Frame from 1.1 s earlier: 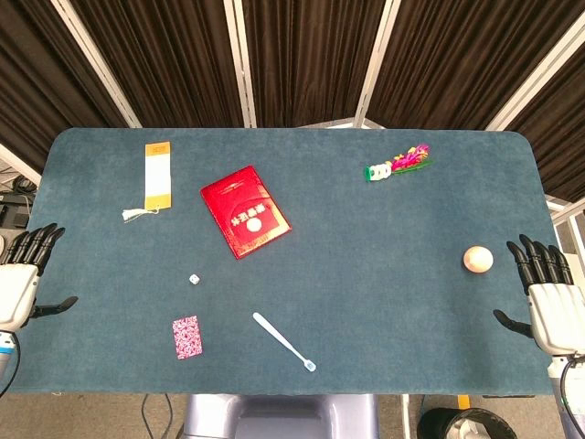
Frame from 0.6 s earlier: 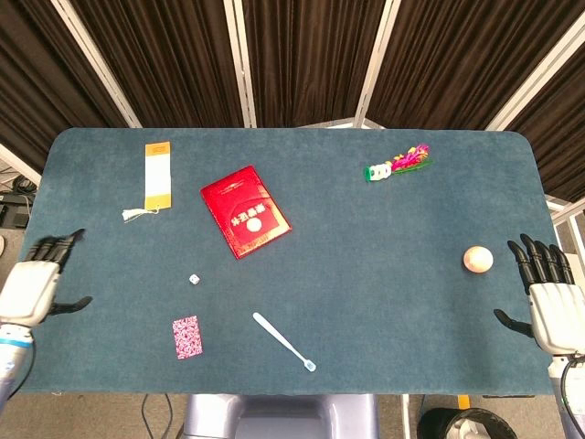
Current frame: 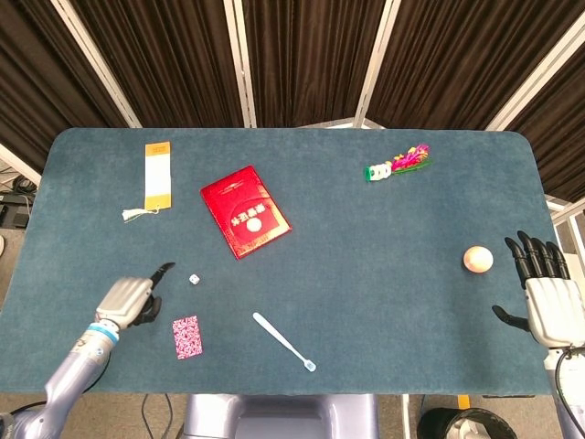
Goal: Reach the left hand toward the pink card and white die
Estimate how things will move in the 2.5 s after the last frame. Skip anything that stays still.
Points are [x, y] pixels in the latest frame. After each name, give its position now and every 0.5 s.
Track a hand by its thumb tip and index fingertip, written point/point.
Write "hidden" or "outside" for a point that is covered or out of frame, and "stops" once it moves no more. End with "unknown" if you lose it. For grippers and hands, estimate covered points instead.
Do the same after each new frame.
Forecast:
left robot hand: [159, 298]/[174, 263] [169, 307]/[184, 274] [177, 311]/[192, 278] [154, 307]/[160, 265] [123, 302]/[117, 248] [93, 297]/[74, 230]

